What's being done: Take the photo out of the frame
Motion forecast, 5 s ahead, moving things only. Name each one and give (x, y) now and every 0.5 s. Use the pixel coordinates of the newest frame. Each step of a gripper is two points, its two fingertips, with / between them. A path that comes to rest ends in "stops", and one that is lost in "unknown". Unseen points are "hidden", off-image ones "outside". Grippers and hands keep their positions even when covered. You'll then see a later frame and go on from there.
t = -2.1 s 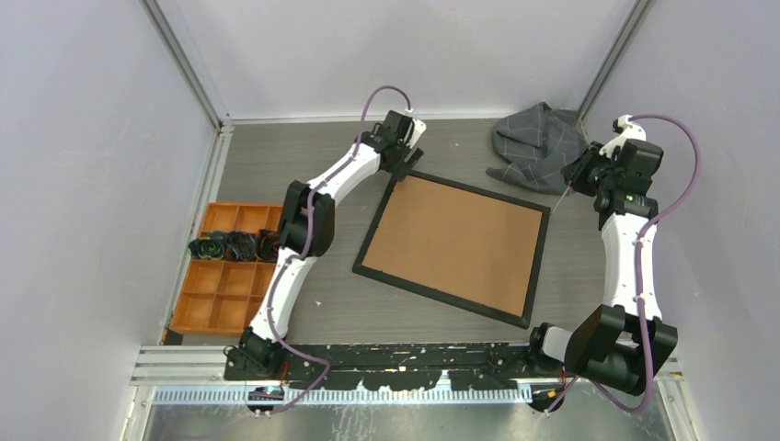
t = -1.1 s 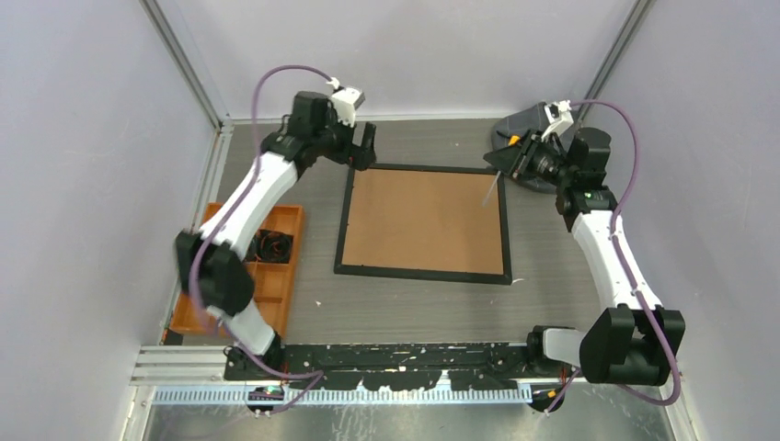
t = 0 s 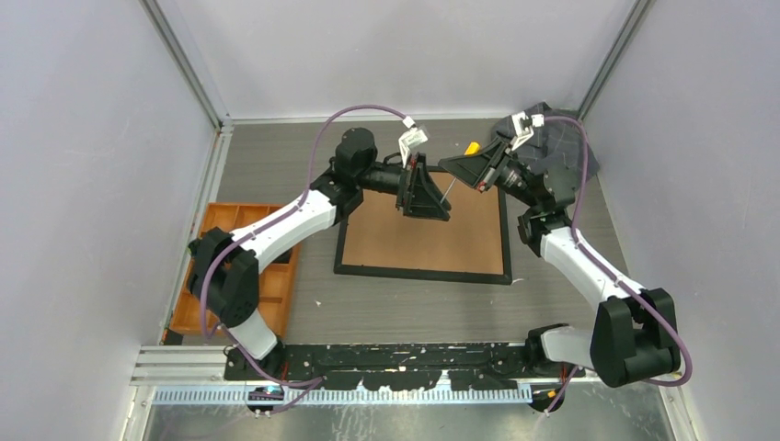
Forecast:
black picture frame: (425, 222) (425, 222) (425, 222) (425, 222) (425, 222) (425, 222) (425, 222) (425, 222) (426, 222) (444, 224) (457, 225)
yellow-handled screwdriver: (456, 179) (440, 201) (429, 223) (428, 235) (429, 242) (421, 237) (405, 226) (389, 215) (383, 214) (394, 222) (407, 223)
robot's left gripper: (451, 209)/(450, 216) (431, 223)/(431, 224) (406, 244)/(406, 245) (401, 254)/(401, 255) (401, 258)/(401, 259) (396, 234)/(396, 255) (341, 212)/(362, 224) (336, 219)/(357, 215) (341, 221)/(354, 211) (358, 228)/(367, 216) (371, 232)/(377, 221)
robot's right gripper: (441, 161)/(442, 160) (439, 181)/(450, 169) (433, 234)/(440, 220) (423, 252)/(428, 240) (424, 250)/(426, 246) (426, 247)/(428, 244) (417, 223)/(420, 223) (385, 217)/(389, 219) (382, 214)/(386, 216) (400, 219)/(404, 221) (409, 226)/(412, 228)

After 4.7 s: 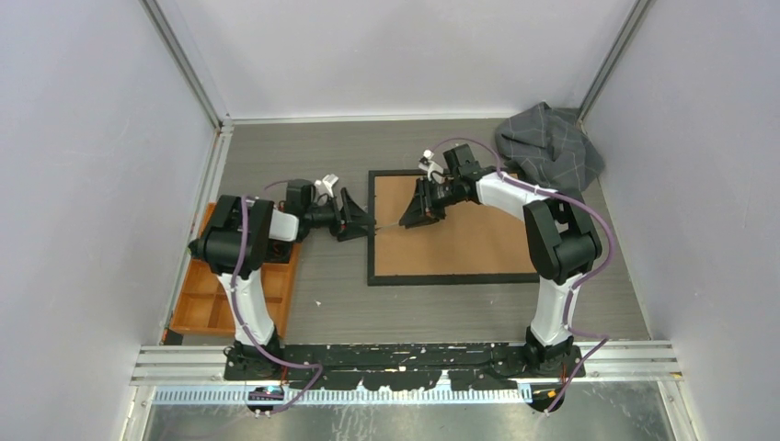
yellow-handled screwdriver: (400, 224) (411, 222) (407, 226) (405, 226) (402, 223) (397, 216) (391, 210) (388, 212) (384, 215) (394, 198) (413, 170)
robot's left gripper: (367, 232)/(375, 221) (371, 231)/(378, 220) (372, 228)/(378, 220) (373, 228)/(378, 221) (373, 228)/(377, 223) (373, 228)/(377, 224) (373, 228)/(377, 224) (373, 228)/(377, 224) (373, 228)/(377, 224) (372, 226)/(378, 220) (364, 197)/(371, 191)
robot's right gripper: (402, 224)/(405, 226) (413, 223)/(417, 225) (411, 227)/(414, 228) (409, 228)/(412, 229) (408, 226)/(411, 229) (402, 227)/(406, 229) (386, 212)/(391, 212) (382, 215)/(388, 215) (374, 224)/(380, 223) (378, 188)/(383, 188) (412, 168)/(416, 169)

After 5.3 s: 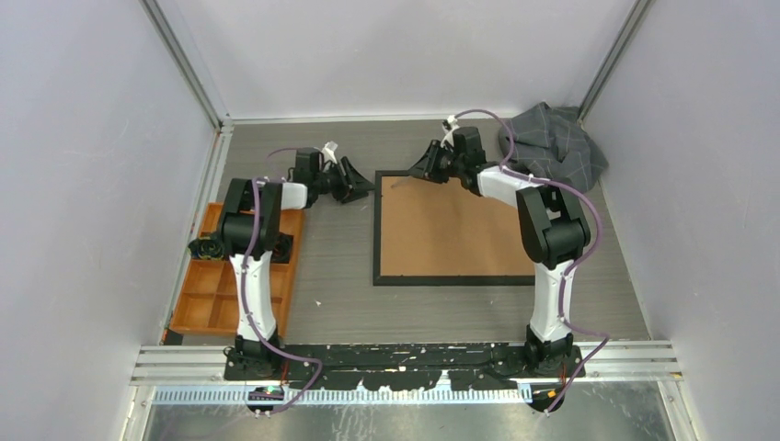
yellow-handled screwdriver: (412, 177) (408, 182) (406, 188) (406, 188) (404, 187) (399, 184) (387, 178) (381, 180) (453, 170) (541, 207) (570, 238)
robot's left gripper: (368, 193)/(375, 187) (375, 194)/(381, 188) (375, 194)/(379, 189) (376, 193)/(380, 188) (376, 193)/(379, 189) (375, 194)/(378, 190) (372, 193)/(374, 189) (371, 193)/(374, 189) (362, 188)/(367, 182) (346, 181)/(358, 181) (349, 196)/(360, 208)
robot's right gripper: (409, 173)/(413, 175) (409, 178)/(412, 180) (408, 182)/(411, 184) (407, 183)/(410, 186) (405, 183)/(408, 185) (398, 183)/(402, 185) (381, 181)/(387, 181) (374, 185)/(380, 184) (447, 171)/(453, 170) (565, 210)/(572, 210) (563, 242)/(569, 241)

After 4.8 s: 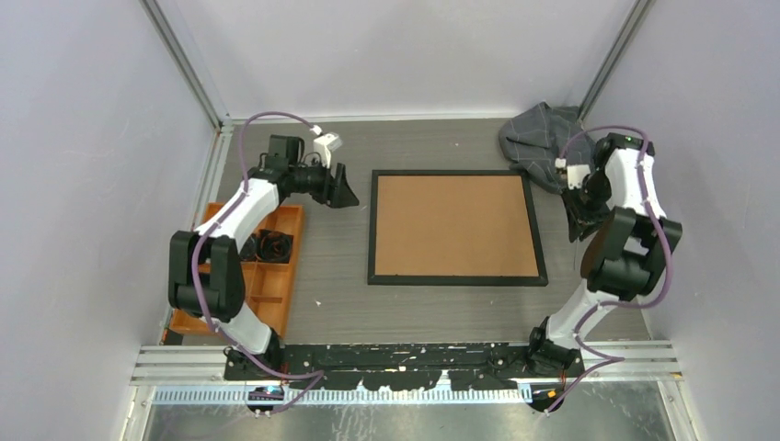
robot's left gripper: (347, 195)/(359, 201) (343, 201)/(356, 216) (332, 199)/(351, 223) (359, 226)/(361, 265) (385, 261)/(376, 292) (389, 270)/(386, 283) (391, 275)/(391, 278) (390, 273)/(390, 276) (386, 276)/(386, 279) (386, 273)/(386, 277) (387, 266)/(387, 269)
robot's right gripper: (572, 240)/(578, 239) (556, 232)/(567, 232) (550, 224)/(580, 223) (539, 203)/(573, 190) (506, 230)/(535, 209) (510, 257)/(538, 230) (510, 295)/(524, 261) (499, 294)/(507, 259) (488, 285)/(489, 250) (484, 283)/(481, 249) (478, 259)/(477, 247)

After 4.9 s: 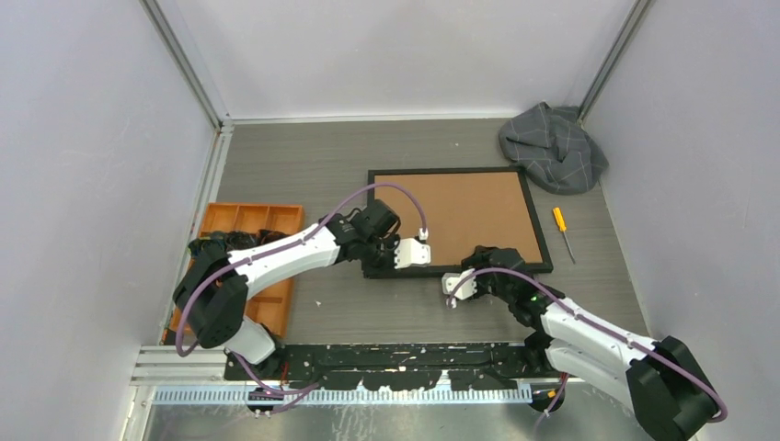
black picture frame: (453, 219) (441, 204) (429, 189) (447, 185) (466, 184) (475, 192) (476, 206) (480, 216) (481, 220) stops
sunflower photo with white mat: hidden hidden hidden hidden hidden (471, 192) (472, 206) (477, 216) (479, 220) stops
robot's left gripper: (388, 269)/(388, 273) (374, 209)/(380, 234) (312, 128)/(345, 156) (309, 130)/(343, 154) (340, 160)/(368, 182) (357, 178)/(382, 199) (369, 212)/(391, 229) (382, 229)/(405, 240) (393, 232)/(417, 243) (410, 229)/(434, 237) (419, 231)/(429, 234)
robot's right gripper: (478, 266)/(476, 249) (471, 235)/(472, 224) (455, 204)/(459, 191) (483, 159)/(495, 152) (513, 144)/(524, 148) (508, 173)/(515, 178) (520, 209)/(528, 212) (529, 231)/(537, 235) (532, 238)/(549, 245) (535, 233)/(552, 239) (534, 230)/(551, 235)

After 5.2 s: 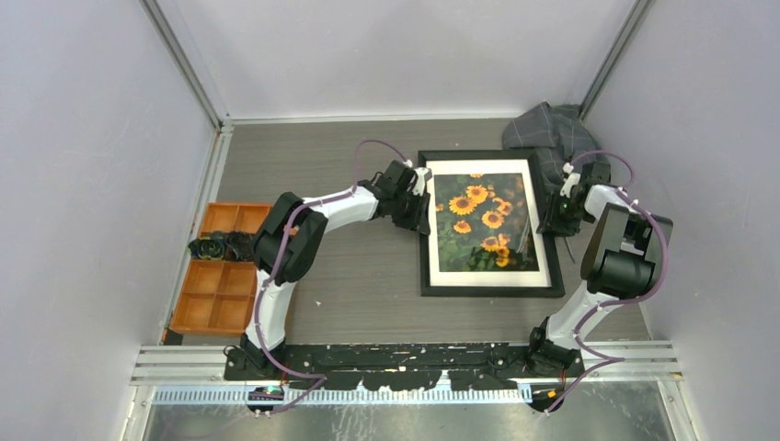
robot's right gripper: (539, 232)/(549, 234) (544, 227)/(553, 228) (539, 224)/(549, 225) (536, 215)/(546, 215) (536, 216)/(546, 216) (539, 215)/(549, 216) (541, 216)/(551, 216) (540, 227)/(550, 227) (538, 211)/(548, 210) (532, 216)/(542, 216) (529, 217)/(539, 217)

